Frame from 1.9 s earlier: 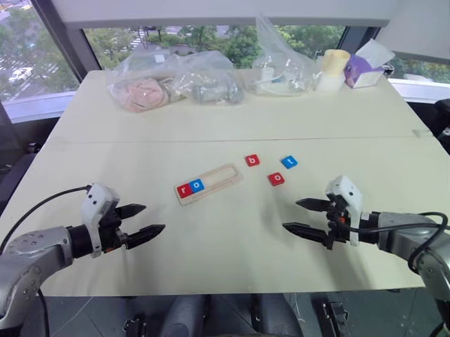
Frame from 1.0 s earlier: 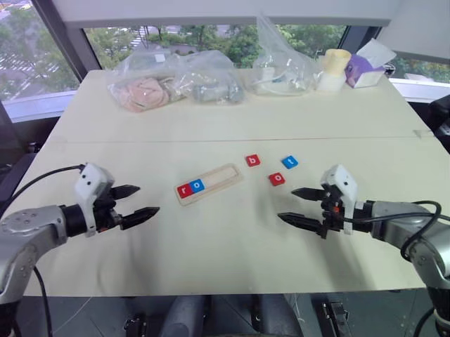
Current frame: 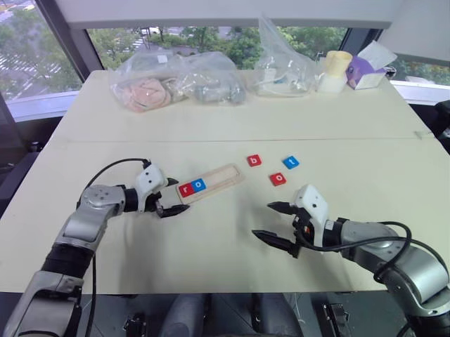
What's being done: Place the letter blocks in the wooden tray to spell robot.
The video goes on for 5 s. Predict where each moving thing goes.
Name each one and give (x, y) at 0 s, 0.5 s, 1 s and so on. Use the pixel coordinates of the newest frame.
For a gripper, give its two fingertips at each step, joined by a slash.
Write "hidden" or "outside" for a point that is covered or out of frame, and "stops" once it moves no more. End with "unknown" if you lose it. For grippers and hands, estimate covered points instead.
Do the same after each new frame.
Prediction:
wooden tray: (210, 184) (213, 184) (217, 192) (221, 200) (222, 207) (219, 208) stops
red letter r block: (186, 190) (190, 190) (193, 196) (196, 201) (196, 206) (193, 206) stops
blue letter o block: (198, 185) (202, 185) (206, 192) (210, 199) (210, 205) (207, 206) stops
red letter b block: (254, 161) (256, 161) (255, 161) (253, 160) (250, 160) (246, 159) (244, 159) (247, 152) (288, 191) (301, 209) (297, 210)
red letter o block: (278, 179) (279, 180) (278, 180) (277, 179) (274, 178) (269, 178) hidden hidden (266, 176) stops
blue letter t block: (290, 162) (292, 164) (291, 163) (290, 163) (286, 161) hidden (280, 159) stops
left gripper: (179, 182)/(191, 206) (186, 183)/(196, 204) (189, 186)/(195, 210) (192, 190)/(195, 216) (183, 192)/(183, 220) (167, 159)/(180, 183) (160, 166)/(178, 187) (173, 165)/(190, 189) (194, 178)/(205, 205) (200, 187)/(209, 217) (198, 196)/(204, 229)
right gripper: (266, 205)/(252, 231) (268, 204)/(252, 230) (278, 197)/(260, 220) (288, 189)/(268, 210) (296, 172)/(273, 189) (264, 147)/(244, 160) (243, 146)/(224, 161) (250, 146)/(240, 154) (292, 185)/(280, 190) (308, 202)/(295, 209) (307, 200)/(294, 217)

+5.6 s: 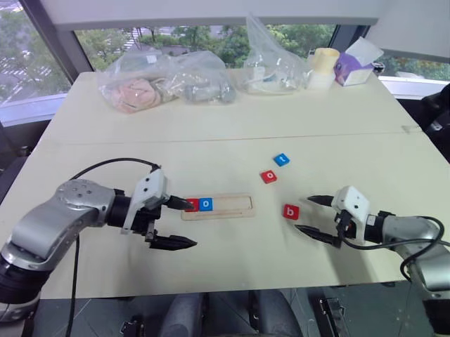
red letter b block: (291, 212) (289, 211) (270, 202) (224, 196) (217, 202) stops
red letter o block: (269, 177) (266, 176) (265, 176) hidden (266, 176) hidden (266, 176) (266, 176) (272, 180) (288, 192) (299, 204)
left gripper: (195, 206)/(198, 243) (195, 209)/(198, 244) (180, 204)/(186, 235) (167, 198)/(177, 227) (171, 200)/(182, 228) (174, 197)/(184, 226) (175, 195)/(186, 224) (187, 183)/(198, 212) (194, 179)/(204, 210) (196, 183)/(204, 215) (203, 190)/(208, 224)
right gripper: (307, 198)/(294, 225) (295, 199)/(287, 224) (274, 197)/(268, 211) (227, 188)/(224, 204) (219, 191)/(219, 208) (218, 175)/(217, 204) (245, 158)/(235, 184) (281, 157)/(261, 170) (274, 178)/(261, 187) (291, 188)/(278, 195) (303, 199)/(291, 204)

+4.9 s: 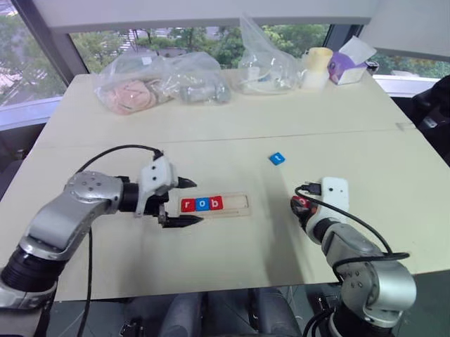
red letter o block: (300, 202) (291, 207) (289, 208) (291, 208) (267, 200) (243, 198) (233, 200) (229, 200) stops
left gripper: (198, 185)/(204, 218) (207, 190)/(212, 223) (201, 195)/(201, 230) (202, 199)/(202, 237) (194, 196)/(196, 231) (189, 194)/(194, 227) (192, 193)/(198, 225) (192, 192)/(199, 224) stops
right gripper: (304, 197)/(292, 202) (299, 196)/(279, 204) (302, 194)/(289, 220) (295, 195)/(290, 223) (270, 190)/(266, 211) (246, 190)/(244, 206) (235, 192)/(235, 207) (231, 192)/(231, 207) (228, 192)/(229, 208) (232, 185)/(232, 204) (239, 177)/(238, 200)

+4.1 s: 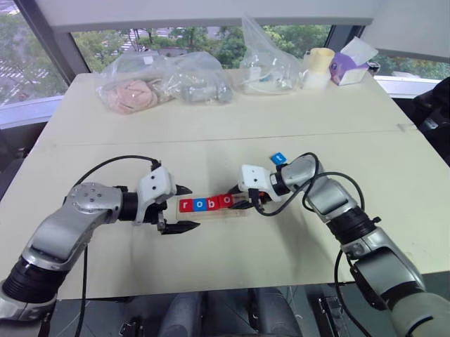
blue letter t block: (278, 159) (277, 159) (277, 159) (278, 159) (280, 159) (279, 156) (289, 152) (299, 187) (292, 205) (293, 208) (289, 208)
left gripper: (193, 192)/(200, 224) (193, 191)/(201, 223) (193, 190)/(201, 222) (194, 189)/(202, 221) (195, 161)/(208, 191) (199, 154)/(212, 183) (193, 166)/(205, 194) (212, 190)/(219, 223) (214, 191)/(219, 223) (209, 193)/(211, 227) (206, 200)/(206, 236)
right gripper: (227, 192)/(228, 208) (234, 184)/(233, 203) (240, 175)/(239, 199) (234, 178)/(233, 202) (278, 135)/(261, 150) (289, 150)/(274, 161) (294, 145)/(282, 154) (303, 182)/(291, 188) (300, 193)/(280, 199) (302, 185)/(288, 202) (288, 195)/(286, 224)

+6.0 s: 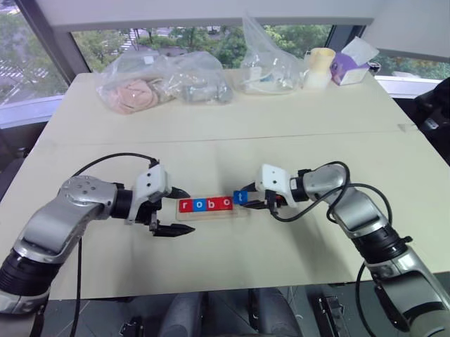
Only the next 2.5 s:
left gripper: (191, 197)/(195, 229) (194, 198)/(200, 232) (195, 199)/(202, 233) (196, 195)/(202, 227) stops
right gripper: (241, 190)/(242, 205) (239, 187)/(239, 208) (237, 183)/(238, 210) (255, 156)/(245, 181) (246, 164)/(239, 190) (249, 171)/(241, 197)

